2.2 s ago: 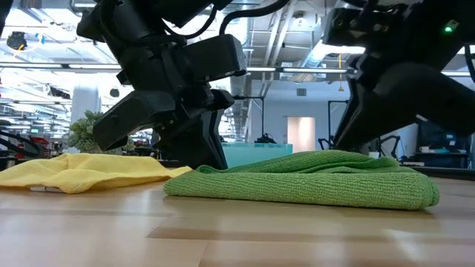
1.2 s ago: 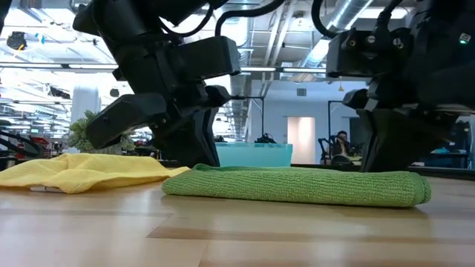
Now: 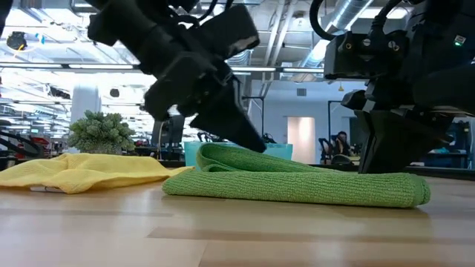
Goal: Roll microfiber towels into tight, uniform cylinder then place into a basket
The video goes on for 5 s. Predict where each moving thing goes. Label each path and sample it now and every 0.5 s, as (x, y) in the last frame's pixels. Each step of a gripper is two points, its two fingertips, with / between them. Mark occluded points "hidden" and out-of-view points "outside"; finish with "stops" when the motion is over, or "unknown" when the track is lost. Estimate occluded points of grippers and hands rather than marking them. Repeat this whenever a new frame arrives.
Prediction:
green microfiber towel: (292, 181) (297, 186) (296, 186) (296, 184) (295, 183) (295, 183) (295, 183) (296, 184) (299, 182) (304, 178) (308, 175)
robot's left gripper: (264, 150)/(264, 150) (230, 184)/(230, 184) (217, 195)/(217, 196) (213, 198)/(213, 198) (214, 199)/(213, 199) (215, 198)/(215, 198) (215, 197)/(215, 198) (217, 196)/(217, 196) (225, 188)/(225, 189) (223, 164)/(223, 164) (229, 145)/(229, 145)
robot's right gripper: (369, 198)/(368, 197) (370, 198)/(368, 197) (377, 204)/(368, 197) (410, 169)/(396, 166) (422, 125)/(416, 124) (358, 128)/(360, 141) (332, 166)/(339, 189) (355, 174)/(355, 195) (364, 185)/(363, 191) (374, 187)/(373, 187) (355, 164)/(355, 164)

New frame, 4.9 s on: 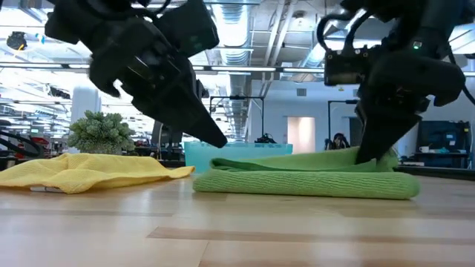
green microfiber towel: (308, 176) (310, 172) (311, 169) (313, 166) (313, 166) (313, 166) (310, 166) (301, 168) (303, 171) (296, 169) (280, 162)
robot's left gripper: (227, 145)/(227, 145) (238, 130)/(238, 130) (243, 133)/(243, 131) (251, 154)/(251, 148) (255, 170)/(254, 164) (259, 162)/(259, 162) (243, 158)/(243, 158) (237, 145)/(237, 146) (229, 179)/(229, 180) (230, 157)/(229, 158) (221, 153)/(220, 154)
robot's right gripper: (361, 170)/(361, 170) (357, 155)/(357, 154) (351, 150)/(351, 149) (353, 150)/(352, 150) (349, 151)/(349, 150) (352, 150)/(351, 150) (361, 166)/(360, 164) (356, 164)/(355, 162) (355, 162)/(354, 160) (346, 155)/(345, 153) (332, 154)/(332, 152)

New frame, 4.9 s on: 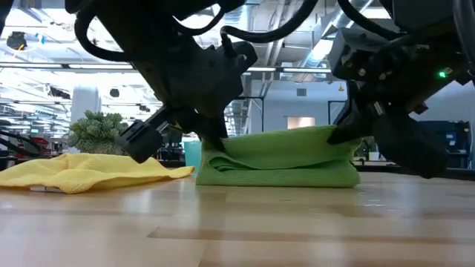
green microfiber towel: (280, 160) (281, 167) (279, 173) (278, 177) (282, 177) (294, 175) (295, 171) (295, 171) (294, 173) stops
robot's left gripper: (224, 146)/(223, 147) (212, 168)/(211, 169) (208, 189)/(207, 189) (205, 194)/(204, 195) (203, 196)/(202, 196) (203, 196)/(202, 196) (203, 196)/(202, 196) (204, 194)/(203, 194) (206, 191)/(205, 192) (208, 189)/(207, 190) (221, 164)/(208, 176)
robot's right gripper: (330, 143)/(330, 141) (332, 159)/(332, 157) (341, 182)/(340, 180) (339, 193)/(336, 190) (350, 195)/(339, 183) (379, 186)/(363, 170) (378, 105)/(373, 98) (307, 116)/(307, 116) (305, 144)/(305, 144) (324, 176)/(324, 176) (329, 183)/(329, 183)

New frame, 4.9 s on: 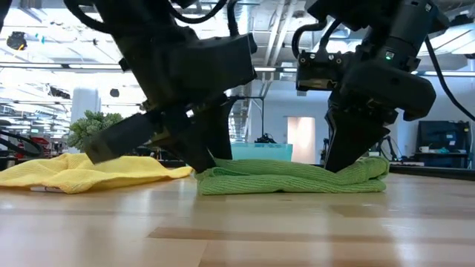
robot's left gripper: (226, 172)/(216, 182) (215, 108)/(206, 118) (251, 126)/(251, 131) (247, 142)/(249, 146) (239, 147)/(238, 151) (250, 112)/(251, 116) (246, 168)/(247, 176) (245, 162)/(246, 170) (257, 151)/(258, 158) (253, 163)/(254, 169) (237, 200)/(236, 212)
robot's right gripper: (329, 182)/(329, 182) (331, 183)/(331, 183) (332, 184)/(332, 184) (330, 184)/(330, 184) (326, 183)/(326, 183) (325, 183)/(325, 183) (325, 183)/(325, 183) (325, 183)/(325, 183) (322, 182)/(322, 182) (316, 180)/(316, 180) (313, 180)/(314, 180)

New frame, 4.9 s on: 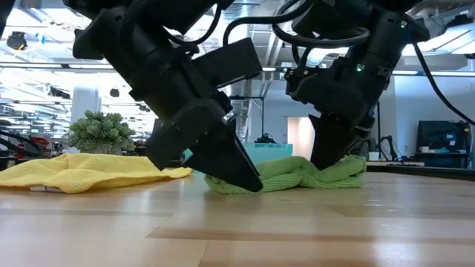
green microfiber towel: (285, 174) (289, 175) (294, 176) stops
robot's left gripper: (242, 202)/(242, 212) (228, 205)/(223, 218) (227, 209)/(219, 222) (226, 213)/(223, 218) (226, 213)/(224, 216) stops
robot's right gripper: (310, 179)/(310, 179) (318, 181)/(320, 181) (337, 186)/(339, 185) (355, 177)/(356, 175) (358, 169)/(359, 167) (324, 156)/(325, 155) (333, 188)/(334, 186) (343, 178)/(343, 176) (349, 125)/(349, 125) (311, 137)/(310, 141) (298, 153)/(290, 165)

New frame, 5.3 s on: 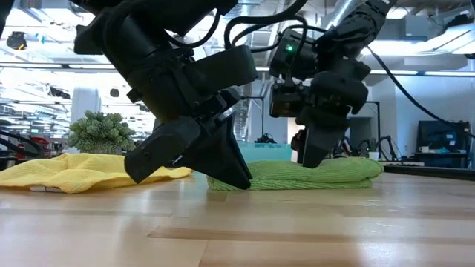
green microfiber towel: (295, 175) (298, 175) (298, 173) (294, 167) (279, 157) (252, 131) (240, 105) (243, 131) (240, 143) (242, 151) (243, 158)
robot's left gripper: (229, 207)/(227, 211) (229, 197)/(228, 201) (207, 165)/(205, 168) (171, 120)/(164, 127) (143, 127)/(140, 131) (147, 126)/(145, 130) (152, 126)/(151, 130) (158, 93)/(160, 95) (154, 93)/(156, 95) stops
robot's right gripper: (312, 182)/(304, 193) (320, 186)/(318, 190) (320, 192)/(319, 193) (311, 171)/(311, 172) (290, 157)/(290, 158) (261, 128)/(261, 128) (248, 104)/(248, 104) (250, 128)/(250, 127) (245, 136)/(245, 135) (246, 144)/(246, 143) (251, 151)/(251, 150)

